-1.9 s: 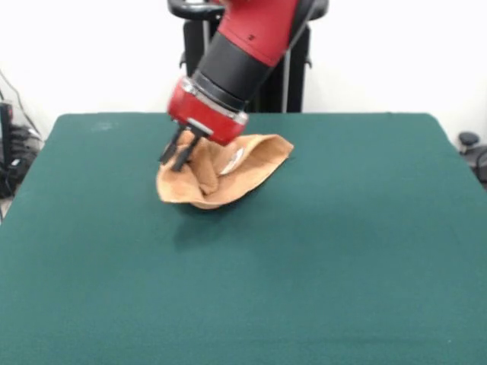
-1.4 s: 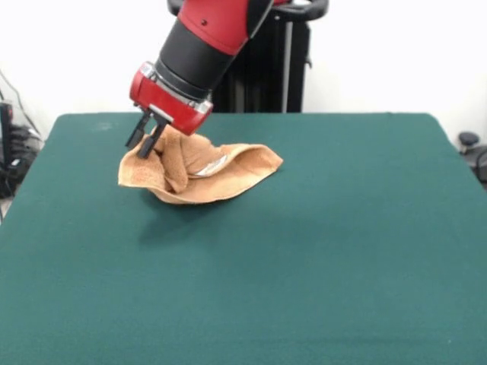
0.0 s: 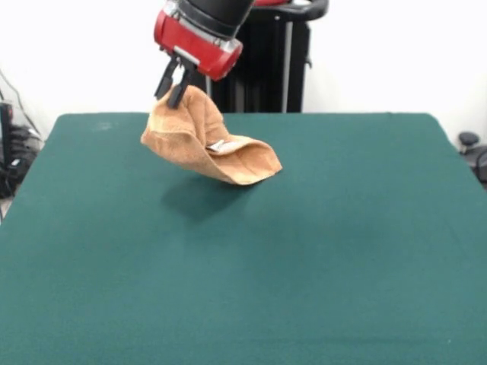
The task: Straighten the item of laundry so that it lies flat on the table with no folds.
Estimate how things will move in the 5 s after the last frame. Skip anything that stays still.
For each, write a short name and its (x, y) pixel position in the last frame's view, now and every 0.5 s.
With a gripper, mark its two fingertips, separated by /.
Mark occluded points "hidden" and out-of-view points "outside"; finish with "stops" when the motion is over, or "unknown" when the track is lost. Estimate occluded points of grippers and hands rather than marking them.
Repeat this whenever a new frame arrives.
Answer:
orange towel: (205, 140) (194, 122) (187, 102) (192, 83) (196, 79) (198, 83) (190, 121) (170, 175) stops
gripper: (166, 104)/(166, 104) (156, 68)/(156, 68) (154, 39)/(154, 39) (160, 9)/(160, 9) (161, 5)/(161, 5) (170, 15)/(170, 15) (190, 27)/(164, 10) (187, 32)/(160, 15) (186, 37)/(159, 21) (204, 89)/(178, 75) (218, 133)/(194, 122)

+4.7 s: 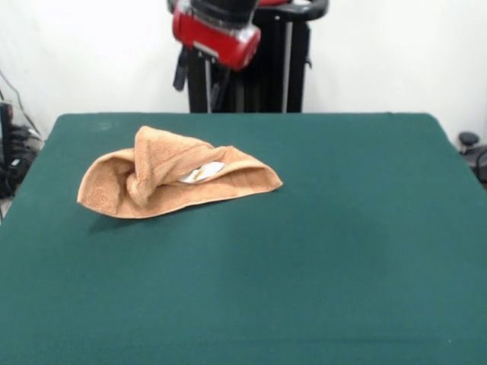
orange towel: (170, 174) (170, 174) (167, 170) (159, 162) (155, 157) stops
gripper: (212, 112)/(186, 99) (219, 149)/(195, 139) (205, 162)/(182, 153) (175, 156)/(154, 147) (170, 154)/(149, 146) (177, 155)/(156, 147) (180, 149)/(158, 142) (174, 133)/(152, 125) (166, 133)/(144, 125) (158, 136)/(138, 129) (156, 140)/(137, 132)

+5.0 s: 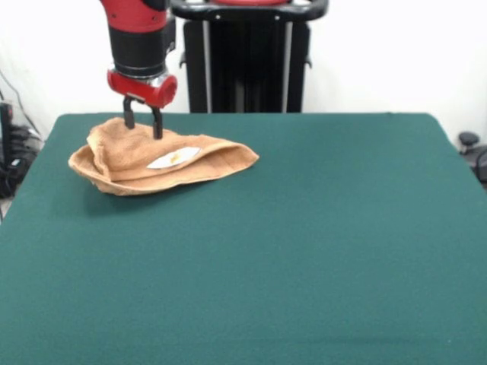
gripper: (156, 139)/(137, 132) (157, 137)/(137, 129) (157, 129)/(137, 122) (157, 125)/(135, 117) (158, 125)/(136, 117) (188, 145)/(165, 138) (244, 174)/(219, 168) (272, 192)/(247, 184) (252, 192)/(229, 180) (244, 187)/(226, 172) (245, 185)/(232, 165)

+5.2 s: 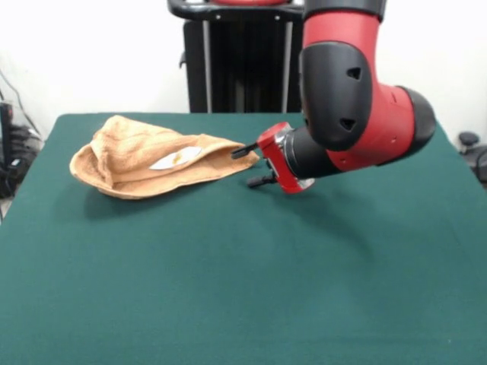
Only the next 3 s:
gripper: (245, 184)/(234, 163) (242, 185)/(232, 163) (240, 185)/(230, 163) (235, 185)/(228, 163) (212, 185)/(207, 162) (177, 184)/(173, 161) (150, 175)/(150, 175)

